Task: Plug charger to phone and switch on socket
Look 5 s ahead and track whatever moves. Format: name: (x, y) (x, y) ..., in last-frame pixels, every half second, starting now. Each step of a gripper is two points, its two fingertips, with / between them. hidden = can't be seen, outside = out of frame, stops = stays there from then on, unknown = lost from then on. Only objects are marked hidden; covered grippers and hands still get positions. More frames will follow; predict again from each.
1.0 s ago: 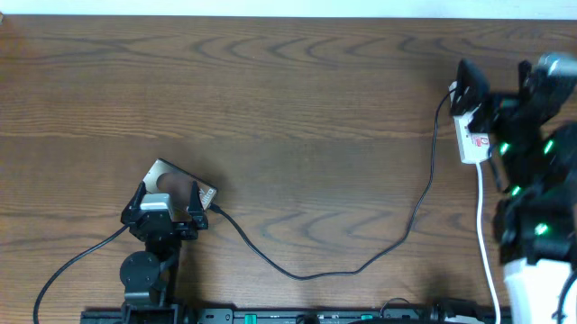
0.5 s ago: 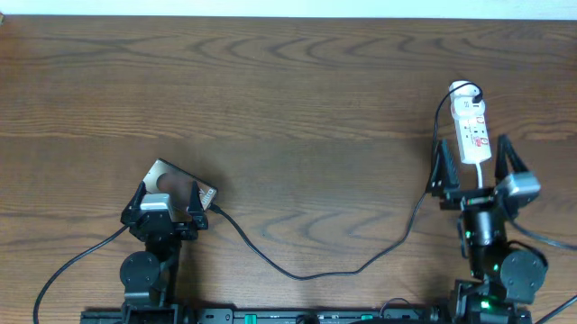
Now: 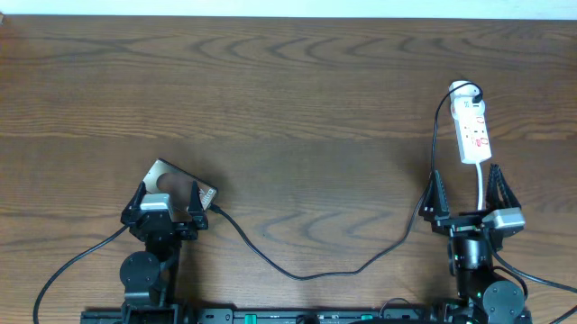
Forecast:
robot's right gripper: (436, 172)/(490, 166) (428, 177)/(477, 179) (435, 180)/(482, 188) (427, 183)/(477, 185) stops

